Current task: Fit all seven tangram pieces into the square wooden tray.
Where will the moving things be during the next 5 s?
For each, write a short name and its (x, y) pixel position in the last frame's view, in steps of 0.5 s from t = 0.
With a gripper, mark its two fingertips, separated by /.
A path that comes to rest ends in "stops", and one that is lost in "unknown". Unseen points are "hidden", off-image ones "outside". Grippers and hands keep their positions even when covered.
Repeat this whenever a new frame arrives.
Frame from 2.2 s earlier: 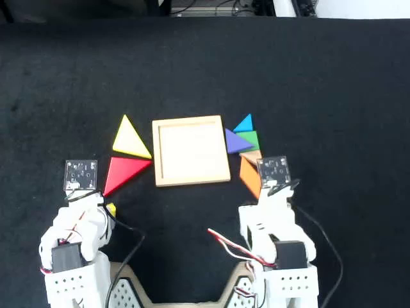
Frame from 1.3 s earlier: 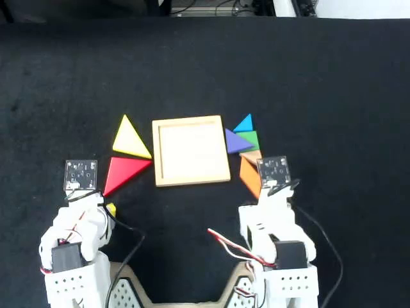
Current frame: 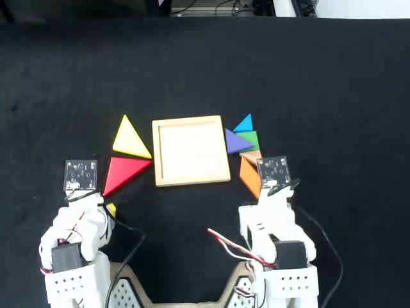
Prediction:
left gripper: (91, 200)/(85, 200) (91, 200)/(85, 200) (91, 200)/(85, 200) (91, 200)/(85, 200) (91, 200)/(85, 200) (91, 200)/(85, 200) (91, 200)/(85, 200) (91, 200)/(85, 200) (91, 200)/(85, 200) (93, 198)/(85, 199) (100, 182)/(84, 182)
right gripper: (264, 196)/(270, 196) (264, 196)/(270, 196) (264, 196)/(270, 196) (264, 196)/(270, 196) (264, 196)/(270, 196) (264, 196)/(270, 196) (264, 196)/(270, 196) (264, 196)/(270, 196) (264, 196)/(270, 196) (264, 196)/(270, 196) (260, 186)/(266, 186)

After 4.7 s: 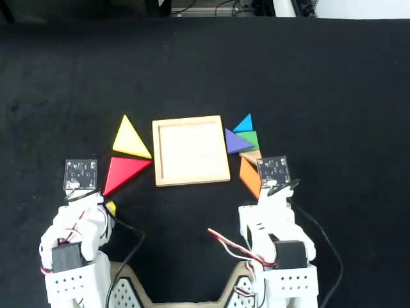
left gripper: (94, 198)/(85, 199) (104, 171)/(84, 171) (113, 148)/(83, 147) (120, 136)/(82, 136) (147, 121)/(104, 147) (142, 126)/(104, 150) (144, 129)/(109, 151) (146, 126)/(111, 150) (139, 132)/(112, 150) (141, 136)/(111, 155) (151, 134)/(115, 150)
right gripper: (264, 196)/(270, 196) (257, 179)/(264, 179) (250, 163)/(257, 164) (241, 154)/(247, 154) (241, 159)/(247, 158) stops

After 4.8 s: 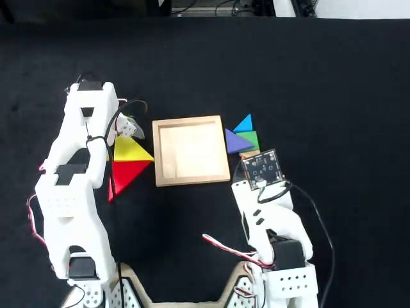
large yellow triangle: (129, 148) (136, 146) (142, 144) (142, 144) (142, 144) (142, 144) (142, 144) (142, 145) stops
square wooden tray: (191, 151) (196, 153) (199, 155) stops
purple triangle: (236, 142) (243, 151) (249, 158) stops
left gripper: (144, 139)/(110, 158) (161, 126)/(123, 137) (168, 114)/(127, 118) (146, 107)/(106, 120) (160, 133)/(122, 149) (156, 139)/(121, 156) (157, 135)/(122, 152) (155, 136)/(122, 151) (150, 138)/(123, 150) (158, 139)/(119, 153) (156, 140)/(121, 155)

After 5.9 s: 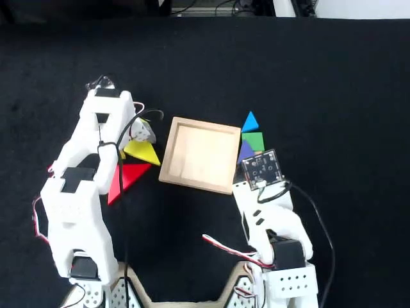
large yellow triangle: (142, 144) (136, 137) (164, 148) (195, 164) (198, 170) (196, 174) (196, 175) (195, 175) stops
left gripper: (153, 142)/(125, 158) (152, 141)/(118, 139) (170, 159)/(161, 135) (191, 176)/(193, 150) (186, 164)/(180, 140) (175, 140)/(151, 117) (143, 136)/(103, 138) (131, 136)/(91, 154) (125, 136)/(88, 159) (124, 135)/(87, 160) (111, 131)/(78, 162)
right gripper: (241, 160)/(247, 160) (241, 160)/(247, 160) (287, 154)/(293, 156) (317, 150)/(324, 152) (303, 150)/(309, 152) (277, 152)/(283, 153) (244, 141)/(251, 140) (230, 147)/(236, 145) (220, 170)/(226, 167) (207, 156)/(213, 152) (181, 147)/(187, 143)

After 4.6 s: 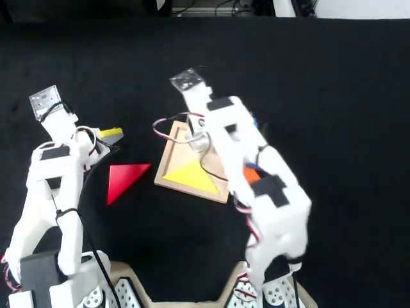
large red triangle: (124, 178) (124, 178) (124, 178) (124, 178) (124, 178) (124, 178) (124, 178) (124, 178) (122, 182) (121, 179) (150, 167)
square wooden tray: (199, 162) (194, 160) (189, 159) stops
left gripper: (124, 135)/(87, 160) (108, 130)/(76, 163) (98, 129)/(68, 166) (111, 160)/(86, 164) (127, 197)/(108, 163) (133, 200)/(114, 166) (131, 196)/(113, 164) (129, 203)/(111, 167) (128, 198)/(113, 168) (126, 195)/(113, 166) (146, 183)/(143, 155)
right gripper: (204, 151)/(210, 148) (176, 146)/(181, 142) (171, 135)/(176, 132) (201, 138)/(207, 135) (237, 146)/(243, 144) (237, 167)/(243, 164) (236, 167)/(243, 165) (236, 167)/(243, 165) (236, 167)/(243, 165) (248, 163)/(254, 161) (272, 158)/(278, 158)

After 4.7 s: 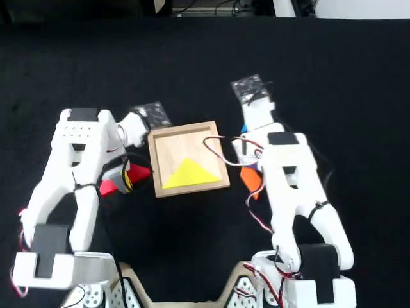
large red triangle: (120, 176) (169, 161) (169, 167) (167, 171) (167, 171) (167, 171) (169, 168) (174, 163) (175, 160) stops
left gripper: (125, 194)/(113, 164) (161, 176)/(163, 148) (161, 182)/(168, 153) (168, 182)/(167, 151) (145, 150)/(146, 126) (146, 172)/(145, 157) (152, 180)/(149, 172) (160, 158)/(157, 151) (165, 147)/(162, 141) (193, 169)/(189, 162) (187, 173)/(183, 167)
right gripper: (256, 160)/(262, 158) (283, 157)/(289, 157) (283, 157)/(290, 157) (283, 157)/(290, 157) (283, 158)/(290, 158) (283, 158)/(290, 158) (283, 158)/(290, 158) (283, 158)/(290, 158) (283, 158)/(290, 158) (287, 159)/(294, 159) (288, 159)/(295, 160)

